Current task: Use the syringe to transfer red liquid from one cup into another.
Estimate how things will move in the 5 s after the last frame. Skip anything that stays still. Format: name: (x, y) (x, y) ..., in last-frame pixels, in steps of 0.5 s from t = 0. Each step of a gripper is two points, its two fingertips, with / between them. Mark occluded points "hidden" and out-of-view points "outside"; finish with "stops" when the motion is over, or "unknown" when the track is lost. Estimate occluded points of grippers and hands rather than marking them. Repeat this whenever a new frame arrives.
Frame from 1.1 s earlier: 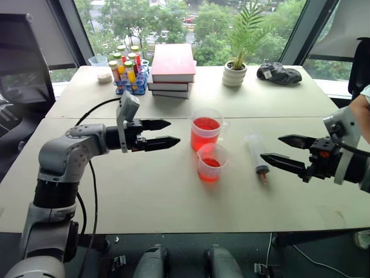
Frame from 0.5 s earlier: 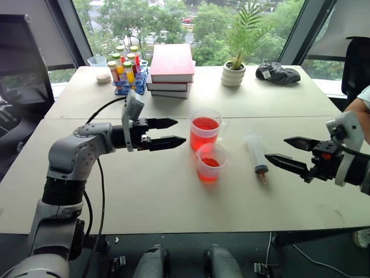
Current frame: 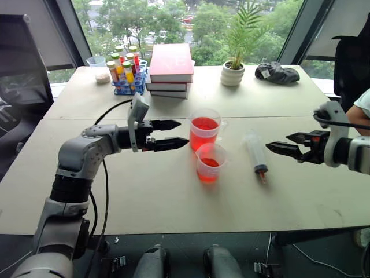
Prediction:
large clear plastic syringe: (257, 155) (257, 155) (253, 140) (242, 102) (231, 64) (217, 88) (209, 108) (206, 112) (206, 109) (205, 103) (204, 100)
left gripper: (190, 141)/(182, 123) (196, 141)/(187, 123) (199, 137)/(189, 119) (195, 128)/(184, 111) (190, 119)/(180, 103) (200, 105)/(190, 88) (209, 93)/(201, 81) (213, 86)/(210, 83) (213, 80)/(211, 77) (211, 73)/(209, 70) (209, 70)/(205, 65)
right gripper: (265, 145)/(285, 137) (251, 147)/(272, 142) (238, 132)/(262, 129) (230, 89)/(254, 87) (222, 46)/(247, 45) (208, 78)/(230, 74) (199, 100)/(218, 94) (195, 102)/(213, 97) (196, 98)/(214, 94) (194, 96)/(212, 92) (193, 95)/(212, 92)

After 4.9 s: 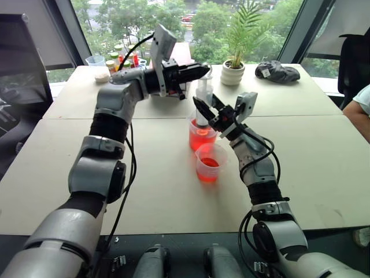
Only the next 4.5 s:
large clear plastic syringe: (204, 101) (205, 96) (217, 68) (217, 115) (216, 118) (215, 120) (213, 123) (212, 126) (235, 113) (262, 97)
left gripper: (210, 69)/(208, 66) (202, 77)/(192, 61) (191, 85)/(179, 67) (195, 89)/(186, 73) (217, 84)/(209, 67) (221, 88)/(214, 75) (220, 92)/(215, 83) (219, 96)/(216, 92) (207, 107)/(201, 97) (191, 121)/(183, 105)
right gripper: (193, 96)/(212, 93) (194, 90)/(213, 86) (203, 63)/(227, 57) (203, 111)/(224, 105) (202, 115)/(223, 108) (201, 116)/(222, 108) (200, 117)/(220, 108) (198, 118)/(219, 109) (222, 103)/(241, 96) (251, 84)/(268, 81)

